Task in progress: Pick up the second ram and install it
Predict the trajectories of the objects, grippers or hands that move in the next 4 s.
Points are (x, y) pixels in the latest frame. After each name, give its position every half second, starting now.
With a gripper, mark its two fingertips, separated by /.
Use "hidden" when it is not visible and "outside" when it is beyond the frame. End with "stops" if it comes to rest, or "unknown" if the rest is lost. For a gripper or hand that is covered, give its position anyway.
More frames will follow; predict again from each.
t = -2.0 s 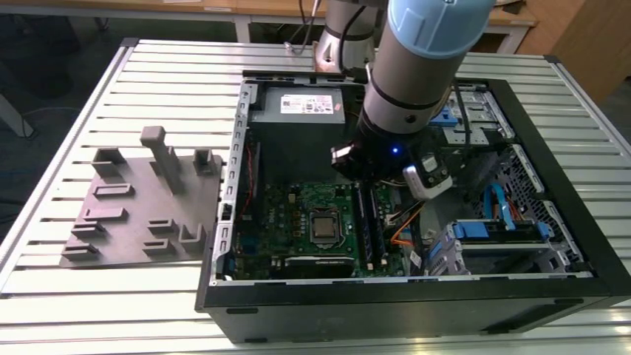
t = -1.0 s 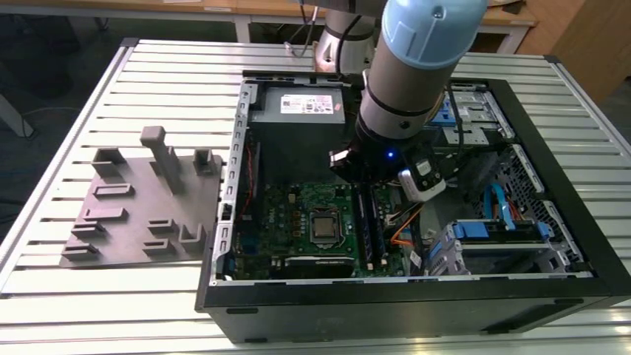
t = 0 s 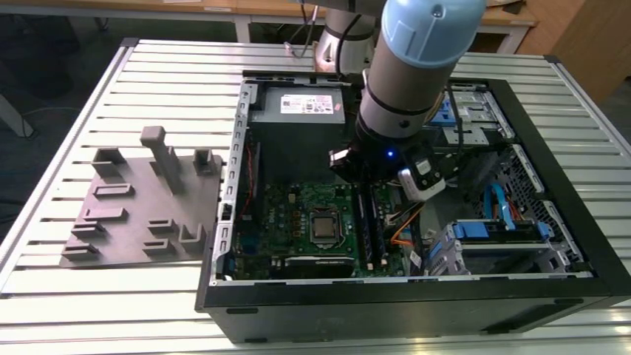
gripper: (363, 189)/(362, 189) (364, 196)/(363, 196) (365, 206)/(364, 206) (366, 216)/(366, 216) (367, 226)/(367, 226) (367, 228)/(367, 228) (368, 228)/(367, 228) (370, 221)/(370, 221) (373, 213)/(372, 213)

